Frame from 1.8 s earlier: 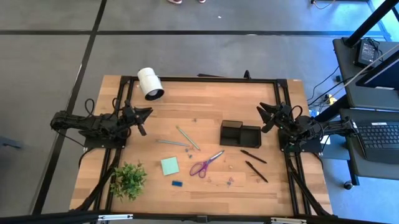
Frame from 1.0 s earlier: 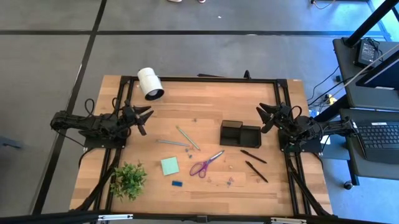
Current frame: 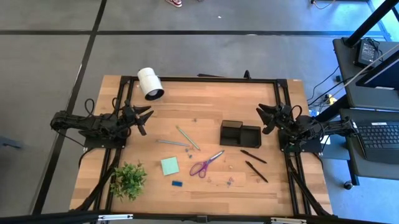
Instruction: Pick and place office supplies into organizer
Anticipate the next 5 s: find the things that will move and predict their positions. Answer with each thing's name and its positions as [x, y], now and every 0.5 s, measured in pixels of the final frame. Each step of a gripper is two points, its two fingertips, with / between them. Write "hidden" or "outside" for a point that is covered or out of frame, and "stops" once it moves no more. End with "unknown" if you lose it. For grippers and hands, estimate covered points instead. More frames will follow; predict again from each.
robot's right gripper: [256, 108]/[259, 104] [255, 110]/[260, 103] [260, 107]/[265, 98] [239, 114]/[242, 102] [207, 141]/[204, 128] [204, 163]/[197, 154] [201, 176]/[194, 168] [202, 175]/[195, 168] [205, 175]/[200, 169] stops

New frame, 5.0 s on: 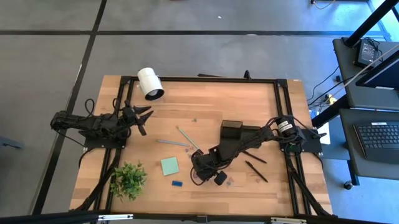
purple-handled scissors: hidden [198, 124] [215, 114] [229, 111] [231, 115] [234, 119] [232, 121] [230, 122] [229, 123] [227, 126] [226, 126]
robot's right gripper: [204, 172]/[202, 170] [190, 147]/[190, 144] [213, 100]/[216, 96] [222, 107]/[225, 104] [225, 111]/[228, 109] [228, 113]/[231, 111] [226, 117]/[228, 115] [225, 119]/[228, 116] [224, 120]/[227, 117] [219, 122]/[222, 119] [213, 116]/[217, 111]

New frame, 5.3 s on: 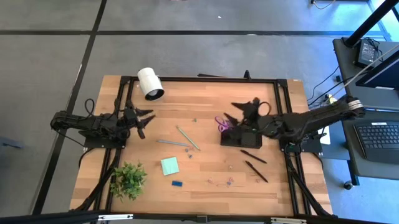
mint green pen: [188, 138] [188, 138] [188, 138] [188, 138] [188, 138] [188, 138] [188, 138] [189, 138] [189, 138] [195, 123] [204, 114]
robot's left gripper: [154, 112]/[156, 117] [165, 120]/[166, 126] [176, 122]/[174, 127] [178, 123]/[175, 128] [178, 126]/[175, 130] [177, 127]/[175, 130] [177, 128]/[175, 130] [176, 129]/[176, 130] [177, 129]/[176, 129] [185, 112]/[184, 113] [191, 98]/[190, 98]
robot's right gripper: [226, 113]/[233, 103] [248, 108]/[256, 99] [247, 115]/[253, 104] [250, 117]/[256, 107] [250, 117]/[256, 107] [250, 118]/[256, 107] [250, 118]/[256, 107] [250, 118]/[256, 107] [250, 118]/[257, 107] [249, 116]/[256, 107] [247, 114]/[253, 106]

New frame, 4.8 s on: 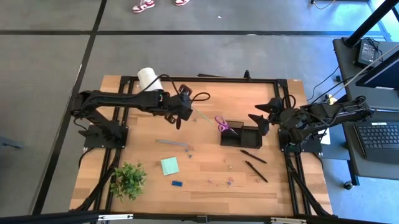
mint green pen: [199, 113] [212, 116] [215, 117] [218, 119] [219, 119] [218, 118] [217, 118] [209, 124] [204, 119] [198, 118] [197, 118]
robot's left gripper: [187, 102]/[187, 102] [200, 95]/[200, 95] [211, 95]/[211, 95] [213, 97]/[213, 97] [213, 97]/[213, 97] [213, 97]/[213, 97] [213, 97]/[212, 97] [212, 94]/[211, 94] [211, 92]/[210, 92] [205, 80]/[206, 82] [198, 78]/[199, 80]
robot's right gripper: [248, 115]/[255, 107] [245, 110]/[250, 104] [232, 113]/[236, 108] [217, 113]/[220, 107] [214, 112]/[216, 108] [214, 111]/[215, 109] [215, 111]/[215, 110] [215, 110]/[215, 110] [215, 111]/[216, 110] [232, 104]/[232, 104] [240, 102]/[240, 101]

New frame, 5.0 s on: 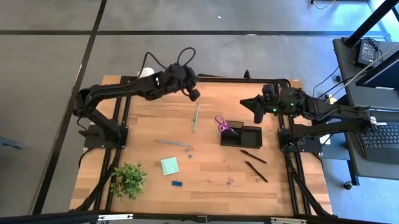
mint green pen: [197, 118] [197, 118] [197, 118] [197, 118] [197, 118] [196, 118] [189, 121] [182, 123] [180, 122] [182, 126] [187, 131]
small teal binder clip: [194, 120] [194, 120] [194, 120] [194, 120] [194, 120] [193, 120] [187, 121] [179, 121] stops
robot's left gripper: [198, 78]/[199, 80] [202, 87]/[205, 90] [199, 95]/[203, 97] [196, 99]/[201, 101] [196, 104]/[200, 105] [192, 106]/[196, 108] [189, 110]/[191, 112] [185, 113]/[186, 114] [186, 114]/[186, 114] [191, 119]/[192, 120] [196, 129]/[196, 129]

